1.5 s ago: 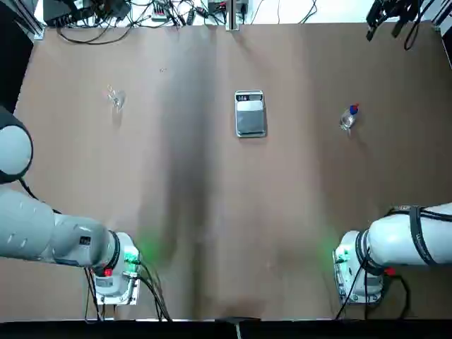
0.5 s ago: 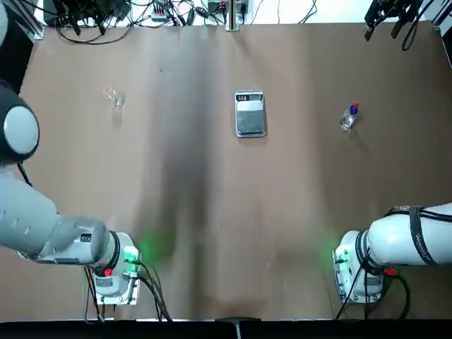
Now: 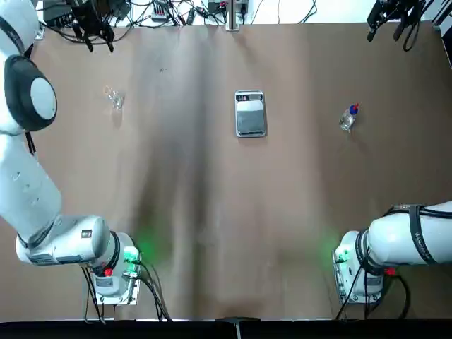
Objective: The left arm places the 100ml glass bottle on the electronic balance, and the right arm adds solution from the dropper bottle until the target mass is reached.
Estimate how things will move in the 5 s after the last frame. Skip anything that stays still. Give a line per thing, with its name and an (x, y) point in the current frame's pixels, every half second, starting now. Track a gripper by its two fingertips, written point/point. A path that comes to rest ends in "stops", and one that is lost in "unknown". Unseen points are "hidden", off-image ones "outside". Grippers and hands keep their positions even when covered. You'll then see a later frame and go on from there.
clear glass bottle: (114, 98) (114, 98) (114, 98) (114, 98) (114, 98) (114, 98) (114, 98) (116, 97) (132, 86) (148, 74) (183, 75)
left gripper: (91, 51)/(112, 51) (94, 67)/(114, 68) (98, 84)/(116, 84) (100, 92)/(116, 92) (103, 93)/(115, 93) (103, 93)/(115, 93) (104, 94)/(115, 94) (106, 93)/(116, 93) (123, 81)/(133, 80) (140, 69)/(150, 67) (176, 70)/(188, 68)
right gripper: (369, 41)/(395, 40) (362, 62)/(383, 61) (355, 82)/(371, 83) (352, 95)/(364, 96) (351, 102)/(361, 103) (353, 105)/(361, 106) (353, 106)/(359, 107) stops

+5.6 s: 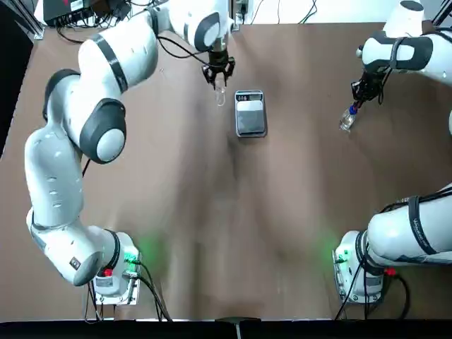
clear glass bottle: (220, 93) (238, 106) (241, 109) (244, 110) stops
dropper with red bulb: (352, 111) (354, 107) (355, 105) (356, 104) (357, 102) (357, 101) (359, 97) (360, 97) (361, 94) (361, 93) (363, 88)
left gripper: (214, 88)/(226, 85) (231, 100)/(242, 97) (235, 103)/(246, 99) (238, 104)/(250, 101) (240, 105)/(253, 101) (232, 95)/(255, 89) (206, 51)/(227, 39) (129, 27)/(153, 21) (91, 25)/(115, 22) (78, 26)/(103, 25) (79, 27)/(104, 25)
right gripper: (355, 105)/(359, 107) (356, 101)/(360, 102) (357, 99)/(361, 100) (357, 97)/(362, 98) (358, 95)/(362, 97) (359, 94)/(363, 95) (360, 90)/(364, 92) (361, 89)/(365, 90) (362, 86)/(367, 87) (362, 85)/(367, 87) (364, 81)/(369, 82)

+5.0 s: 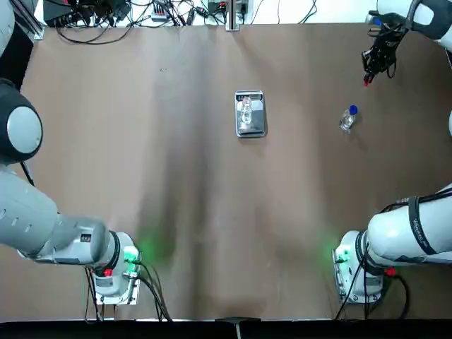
dropper with red bulb: (363, 88) (357, 84) (350, 79) (341, 76) (332, 75) (323, 74) (314, 72) (303, 70) (290, 71) (279, 72) (268, 73)
left gripper: (79, 27)/(104, 25) (79, 27)/(104, 25) (79, 27)/(104, 25) (79, 27)/(104, 25) (81, 27)/(106, 26) (82, 27)/(107, 26) (83, 27)/(109, 26) (84, 27)/(110, 27) stops
right gripper: (364, 81)/(369, 82) (358, 76)/(362, 77) (351, 71)/(356, 72) (342, 68)/(347, 69) (333, 67)/(338, 68) (324, 66)/(329, 67) (314, 64)/(319, 66) (304, 62)/(308, 63) (291, 62)/(295, 64) (279, 64)/(284, 65) (268, 65)/(273, 67)

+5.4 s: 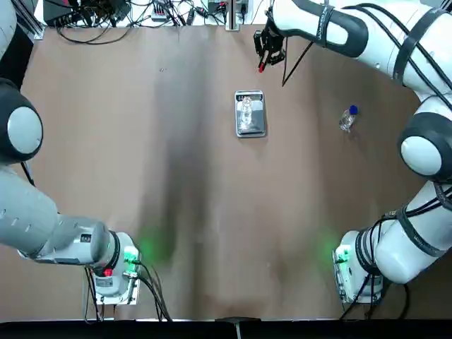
dropper with red bulb: (260, 74) (256, 79) (253, 84) (250, 89) (250, 90) (250, 90) (250, 90) (250, 90) (250, 90) stops
right gripper: (259, 66)/(264, 68) (255, 72)/(260, 73) (252, 77)/(257, 78) (250, 82)/(254, 84) (249, 83)/(253, 85) (249, 84)/(253, 85) (249, 84)/(253, 85) (249, 84)/(253, 85) (250, 84)/(253, 84) (251, 82)/(254, 83) (250, 80)/(254, 81)

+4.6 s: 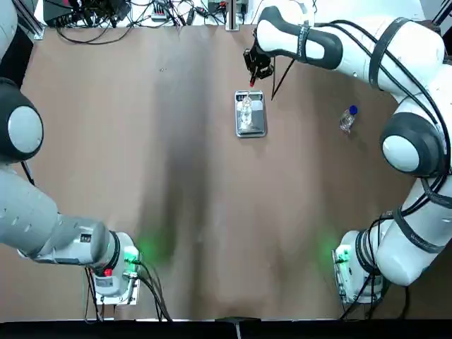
dropper with red bulb: (251, 89) (251, 86) (254, 81) (262, 72) (274, 69) (303, 61) (336, 60) (361, 62) (368, 76) (367, 89) (366, 91)
left gripper: (88, 27)/(114, 28) (88, 27)/(114, 28) (88, 27)/(114, 28) (88, 28)/(114, 28) (88, 28)/(114, 28) (86, 27)/(112, 27) (80, 26)/(106, 25) stops
right gripper: (251, 82)/(254, 83) (251, 79)/(254, 79) (254, 73)/(258, 74) (262, 65)/(266, 65) (274, 61)/(278, 62) (304, 52)/(308, 53) (338, 50)/(341, 52) (364, 53)/(368, 55) (370, 67)/(374, 68) (369, 80)/(373, 82) (368, 83)/(372, 84)

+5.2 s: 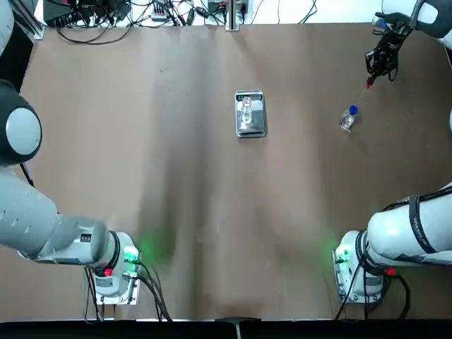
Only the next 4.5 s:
dropper with red bulb: (365, 91) (364, 91) (363, 95) (362, 96) (362, 96) (361, 96) (360, 98) (359, 100) stops
right gripper: (368, 83)/(371, 85) (367, 82)/(371, 83) (366, 87)/(370, 88) (365, 88)/(368, 90) (364, 88)/(367, 89) (363, 88)/(367, 89) (363, 90)/(366, 91) (362, 92)/(366, 94) stops

